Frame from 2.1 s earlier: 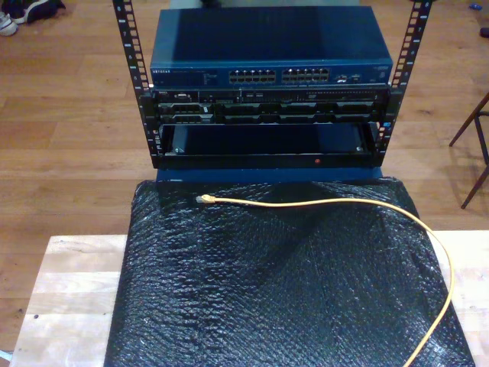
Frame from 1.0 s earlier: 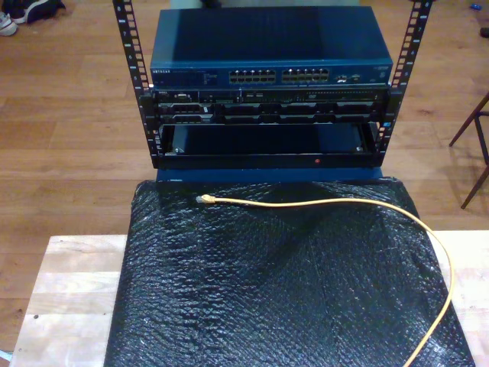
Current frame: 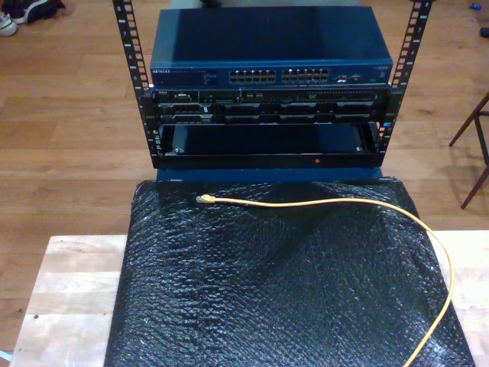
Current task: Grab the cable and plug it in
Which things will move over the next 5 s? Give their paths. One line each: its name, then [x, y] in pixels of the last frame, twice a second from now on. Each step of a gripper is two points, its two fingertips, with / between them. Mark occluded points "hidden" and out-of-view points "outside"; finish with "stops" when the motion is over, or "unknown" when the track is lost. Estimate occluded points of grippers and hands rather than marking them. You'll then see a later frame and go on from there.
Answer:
robot's left gripper: outside outside outside outside outside outside [56, 350]/outside [77, 337]/outside [99, 322]/outside [108, 316]/[93, 363] [105, 298]/[91, 344]
robot's right gripper: outside outside outside outside outside outside outside outside outside outside [469, 194]/[467, 158]

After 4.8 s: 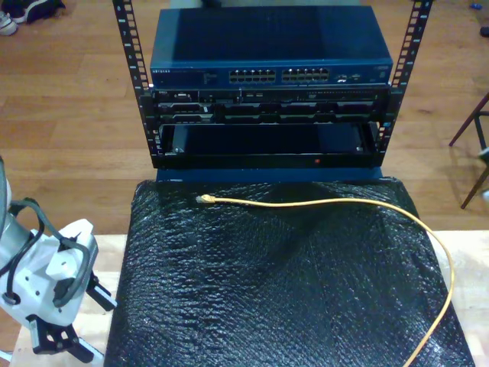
robot's left gripper: [109, 309]/[94, 357] [102, 286]/[88, 330] [110, 274]/[99, 315] [106, 267]/[97, 308] [106, 268]/[98, 308] [107, 270]/[98, 310] stops
robot's right gripper: outside [437, 190]/[437, 155] [373, 182]/[375, 146] [322, 193]/[322, 155] [274, 210]/[276, 173] [245, 210]/[248, 175] [232, 207]/[238, 174] [220, 205]/[229, 172] [219, 207]/[226, 179] [216, 208]/[221, 187] [216, 206]/[219, 190]

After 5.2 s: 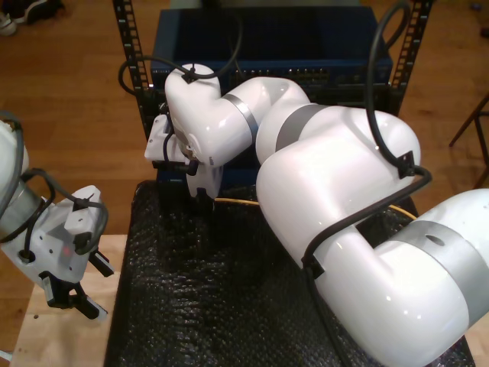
yellow ethernet cable: [381, 204] [381, 204] [381, 204] [381, 204] [382, 204] [384, 205] [389, 208] [397, 213] [407, 219] [414, 225] [416, 229]
robot's left gripper: [108, 273]/[100, 312] [108, 272]/[99, 310] [107, 272]/[99, 310] [107, 272]/[99, 310] [107, 272]/[99, 310] [108, 274]/[99, 312] [115, 267]/[108, 305] [127, 260]/[120, 298] [173, 236]/[166, 274] [214, 217]/[206, 257] [236, 207]/[229, 247]
robot's right gripper: [216, 203]/[219, 189] [218, 200]/[220, 191] [219, 199]/[220, 193] [219, 199]/[220, 194] [216, 178]/[217, 173] [224, 179]/[225, 174] [227, 189]/[227, 184] [239, 204]/[239, 198] [255, 209]/[255, 203] [278, 211]/[278, 205] [299, 219]/[299, 213]

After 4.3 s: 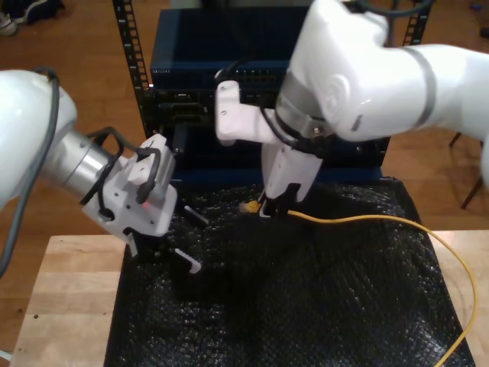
yellow ethernet cable: [413, 223] [415, 227] [418, 231] [420, 235] stops
robot's left gripper: [201, 227]/[193, 266] [223, 212]/[216, 252] [252, 203]/[246, 244] [260, 195]/[255, 234] [266, 198]/[261, 230] [266, 199]/[262, 227] [269, 191]/[266, 219] [270, 199]/[268, 218] [272, 201]/[271, 213] [272, 203]/[271, 214] [273, 206]/[272, 214]
robot's right gripper: [269, 210]/[269, 204] [291, 212]/[291, 206] [294, 222]/[293, 217] [295, 219]/[295, 213] [296, 216]/[295, 210] [303, 212]/[303, 206] stops

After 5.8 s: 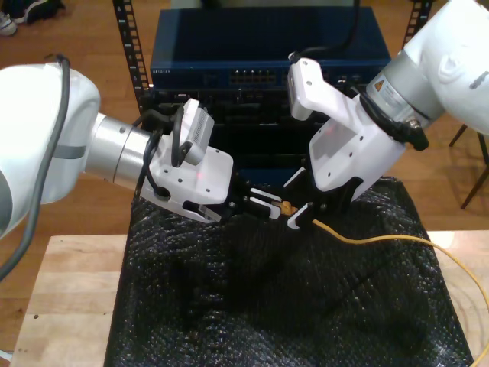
yellow ethernet cable: [422, 240] [418, 242] [407, 246] [398, 254] [388, 262] [385, 263] [381, 266] [379, 266] [377, 264] [374, 262] [374, 256]
robot's left gripper: [273, 208]/[273, 213] [266, 205]/[266, 209] [254, 208]/[253, 210] [241, 185]/[239, 187] [242, 190]/[239, 190] [239, 186]/[235, 187] [236, 189]/[232, 188] [233, 191]/[228, 191] [230, 188]/[225, 187] stops
robot's right gripper: [298, 222]/[295, 192] [305, 224]/[296, 179] [318, 222]/[303, 166] [312, 222]/[294, 157] [300, 216]/[288, 150] [283, 211]/[272, 144] [261, 206]/[251, 150] [259, 202]/[250, 153] [257, 194]/[250, 151] [253, 189]/[247, 153] [250, 185]/[246, 161]

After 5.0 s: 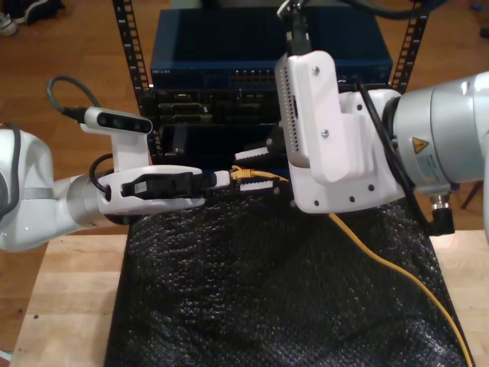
yellow ethernet cable: [374, 256] [375, 255] [376, 254] [379, 249] [392, 233] [415, 228] [434, 227] [427, 222] [425, 230] [424, 236] [425, 237]
robot's left gripper: [228, 187]/[223, 186] [228, 187]/[223, 187] [227, 186]/[222, 186] [237, 186]/[203, 184] [241, 174]/[210, 174] [222, 162]/[207, 168] [191, 173]/[178, 195] [126, 213]/[108, 246] [19, 280]/outside outside outside
robot's right gripper: [250, 185]/[246, 161] [245, 180]/[243, 168] [245, 181]/[244, 171] [244, 180]/[243, 171] [283, 142]/[284, 133] [322, 152]/[322, 145] [357, 164]/[358, 158] [362, 191]/[362, 185] [359, 201]/[360, 195] [358, 210]/[358, 204] [361, 214]/[361, 208]

